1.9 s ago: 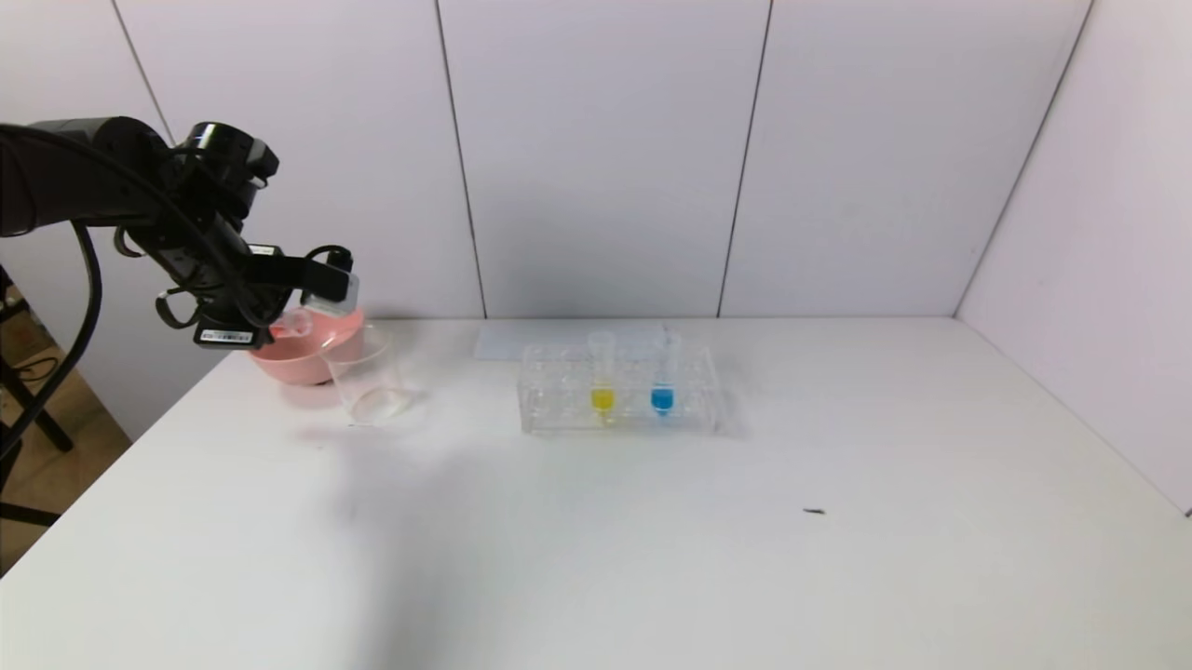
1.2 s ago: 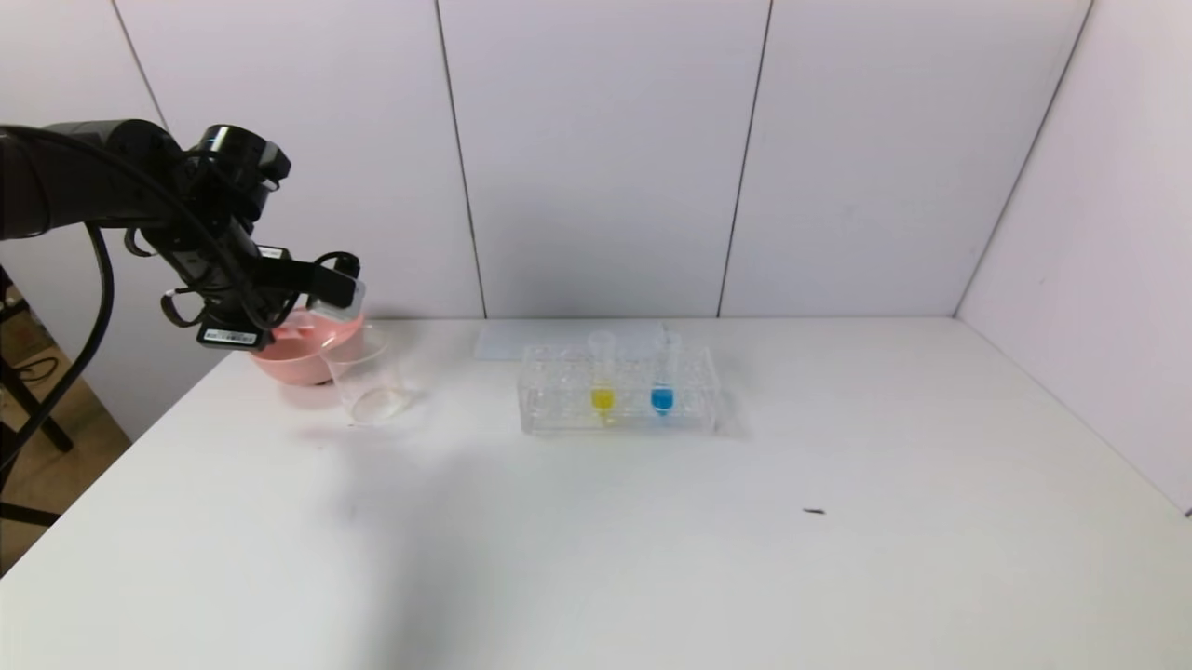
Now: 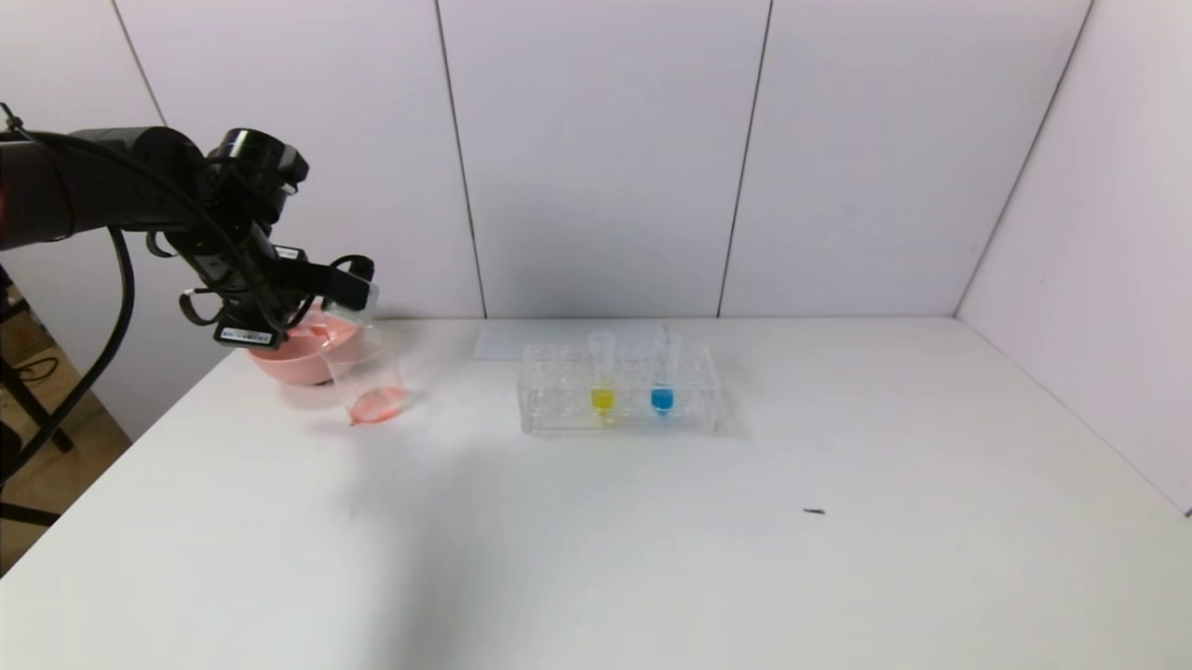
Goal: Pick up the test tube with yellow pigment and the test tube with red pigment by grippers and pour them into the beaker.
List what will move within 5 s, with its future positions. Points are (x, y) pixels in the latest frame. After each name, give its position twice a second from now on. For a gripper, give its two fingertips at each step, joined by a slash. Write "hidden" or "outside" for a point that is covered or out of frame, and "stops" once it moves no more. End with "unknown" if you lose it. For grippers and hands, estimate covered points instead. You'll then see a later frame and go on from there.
test tube with red pigment: (292, 324) (298, 324) (307, 326) (313, 327) (315, 326) (316, 323) (316, 321) (315, 320) (313, 320) (310, 320) (299, 317)

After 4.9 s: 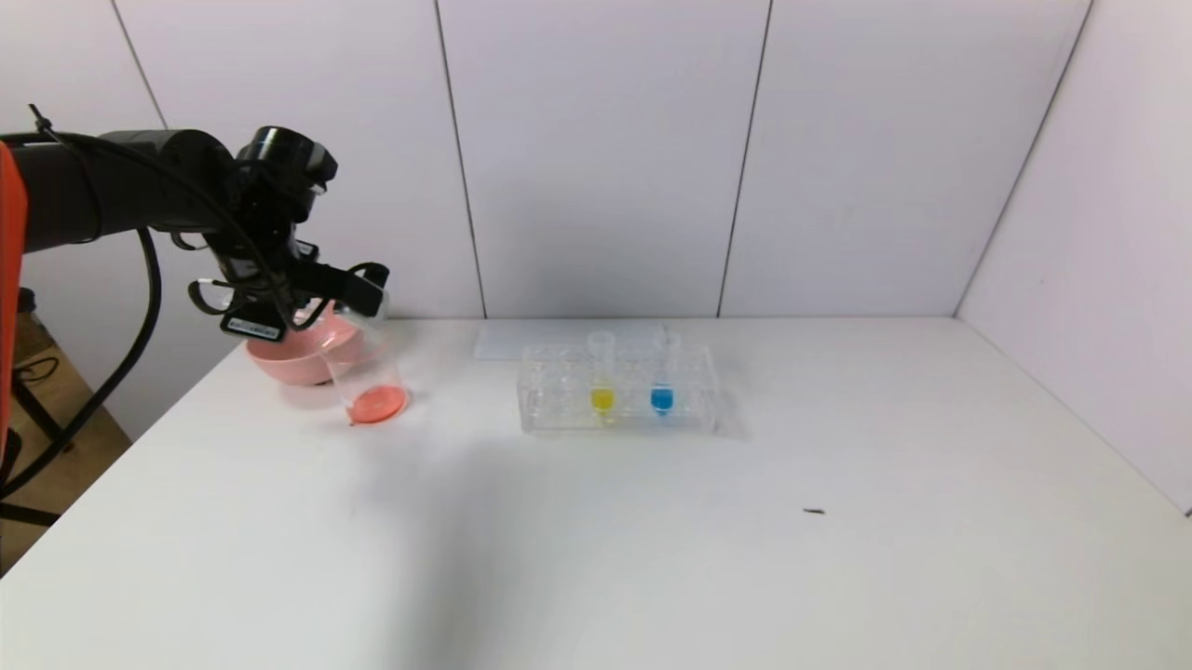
test tube with red pigment: (300, 316) (294, 318) (283, 314) (280, 310) (291, 285) (284, 271) (284, 267) (291, 266) (298, 264) (299, 275) (305, 288)
robot's left gripper: (289, 305)/(282, 322) (285, 306)/(283, 323) (286, 299)/(291, 316) (285, 298)/(295, 312) (295, 267)/(311, 277) (282, 255)/(301, 262) (272, 244)/(291, 248) (275, 246)/(294, 246) (285, 255)/(302, 255) (285, 267)/(302, 266) (295, 279)/(311, 278)

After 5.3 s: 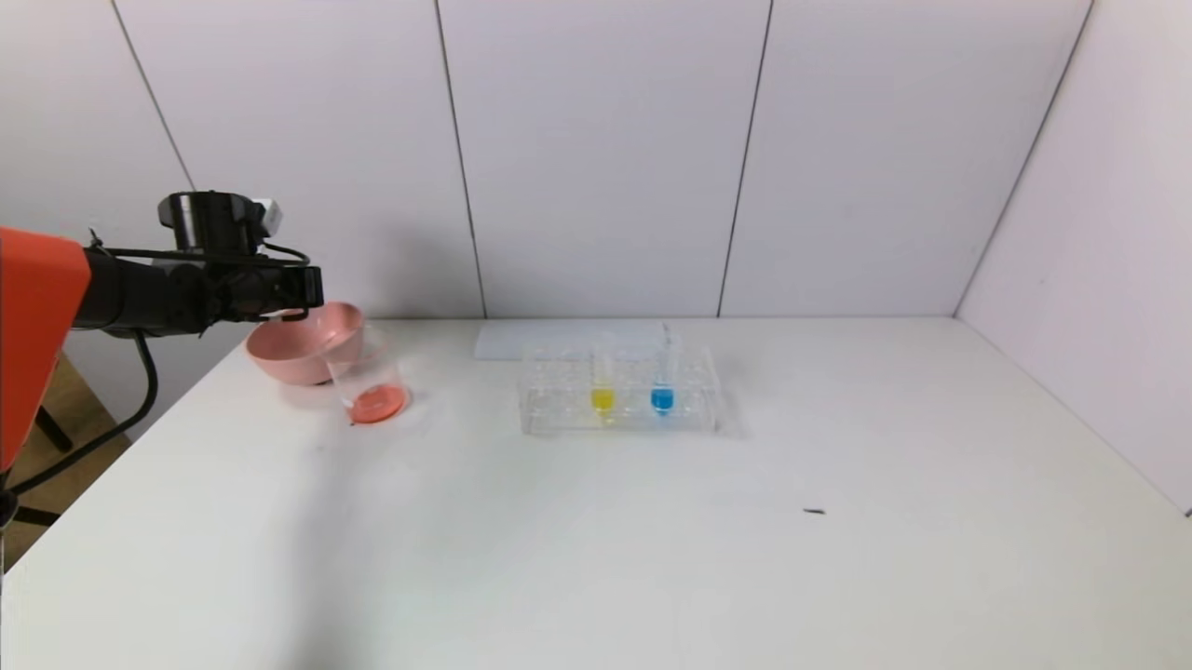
test tube with red pigment: (309, 296) (311, 304) (320, 331) (320, 333) (320, 333) (320, 333) (320, 333) (320, 333) (320, 333) (320, 333) hidden
robot's left gripper: (297, 287)/(313, 287) (297, 297)/(314, 296) (278, 299)/(333, 296) (269, 295)/(339, 291) (265, 284)/(337, 280) (256, 261)/(333, 259) (246, 240)/(334, 241) (243, 253)/(339, 259) (259, 287)/(357, 299) (306, 302)/(401, 324) (332, 320)/(424, 344)

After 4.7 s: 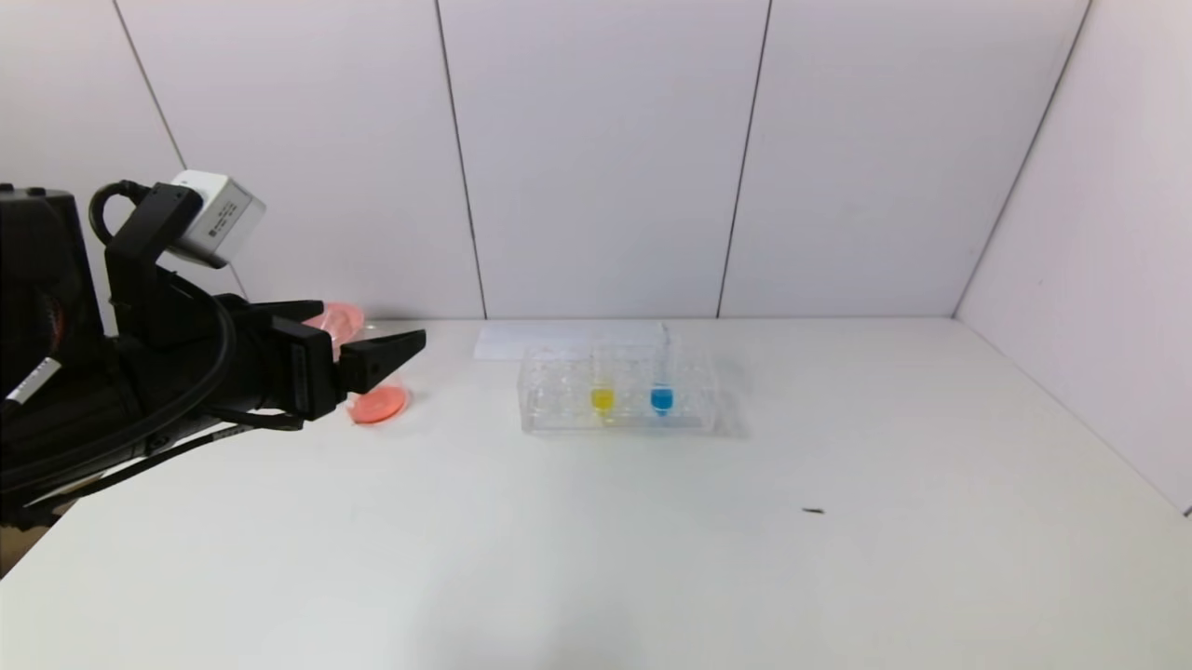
robot's left gripper: (319, 312)/(412, 337) (355, 332)/(445, 355) (416, 337)/(500, 360) (477, 343)/(557, 367) (513, 346)/(589, 366) (538, 353)/(610, 372) (555, 346)/(625, 363) (552, 347)/(621, 363) (557, 347)/(625, 363) stops

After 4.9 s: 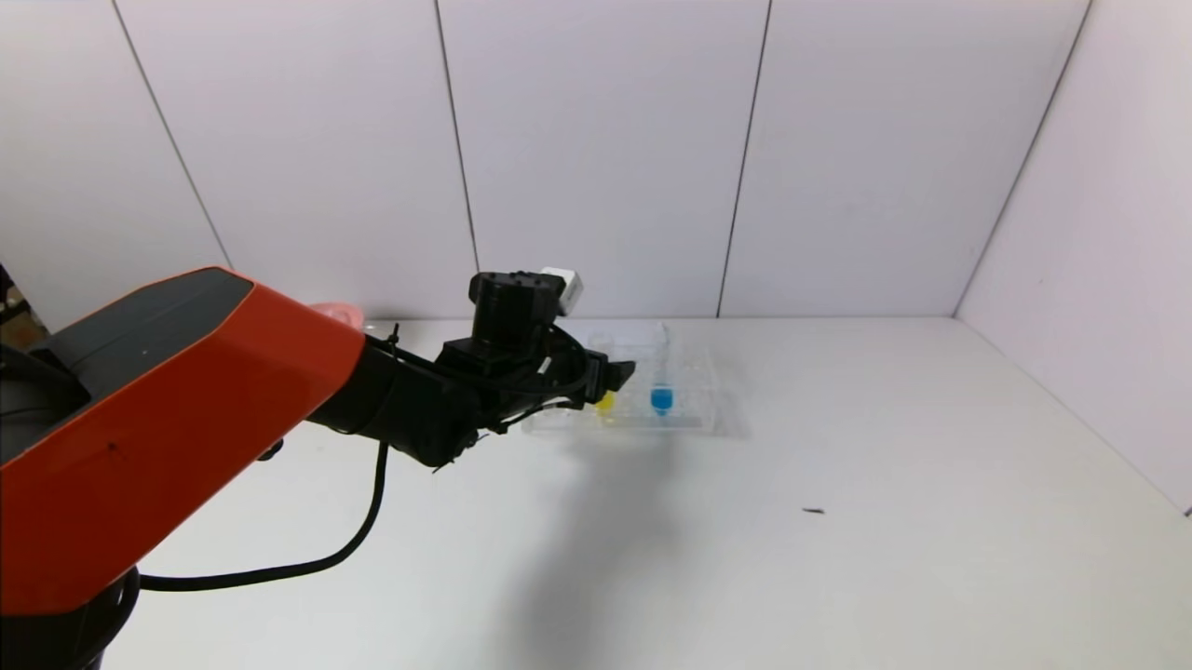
test tube with yellow pigment: (602, 376) (602, 376) (602, 376) (602, 367) (600, 345) (583, 314) (545, 281) (495, 254) (422, 242) (352, 240) (303, 250)
robot's left gripper: (564, 349)/(628, 366) (588, 360)/(610, 365) (591, 362)/(606, 366) (591, 352)/(606, 356) (588, 331)/(604, 335) (586, 301)/(603, 305) (560, 265)/(578, 269) (481, 238)/(501, 244) (409, 224)/(429, 228) (336, 225)/(356, 227) (273, 235)/(293, 236)

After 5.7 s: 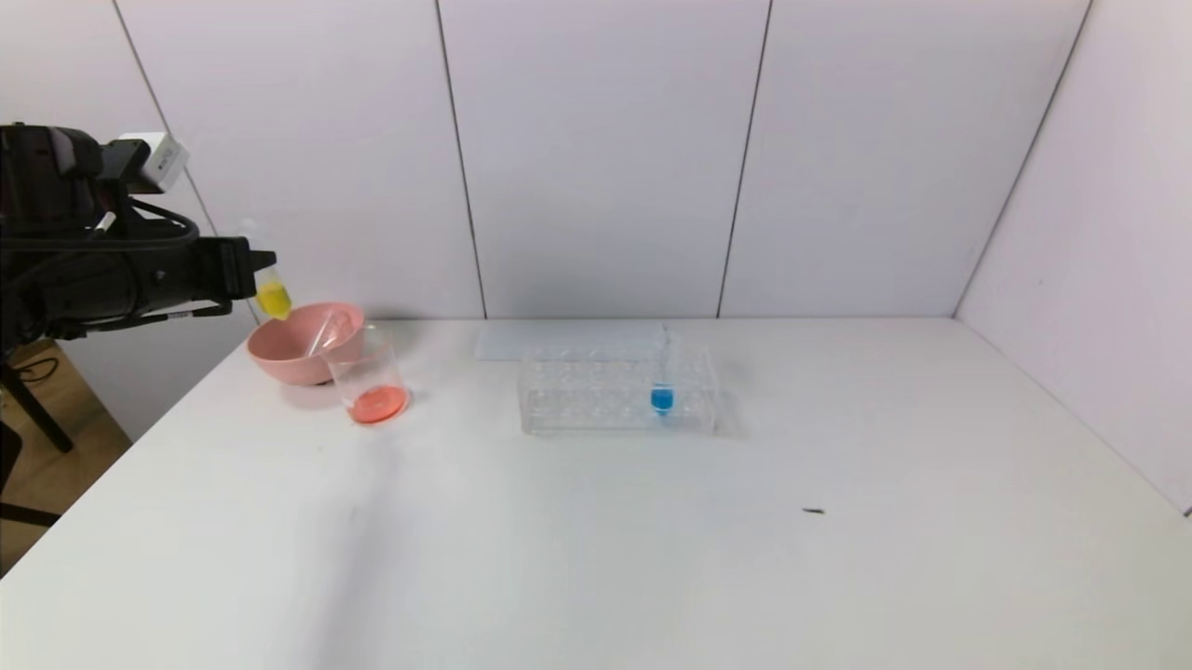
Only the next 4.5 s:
test tube with yellow pigment: (261, 272) (251, 283) (251, 290) (264, 302) (257, 311) (260, 311) (263, 311) (266, 311) stops
robot's left gripper: (244, 259)/(264, 259) (237, 270)/(257, 270) (239, 278)/(258, 278) (254, 289)/(272, 289) (245, 299)/(263, 299) (243, 299)/(261, 300) (252, 301)/(269, 303) (258, 296)/(274, 300) (257, 306)/(271, 313) (270, 302)/(282, 312)

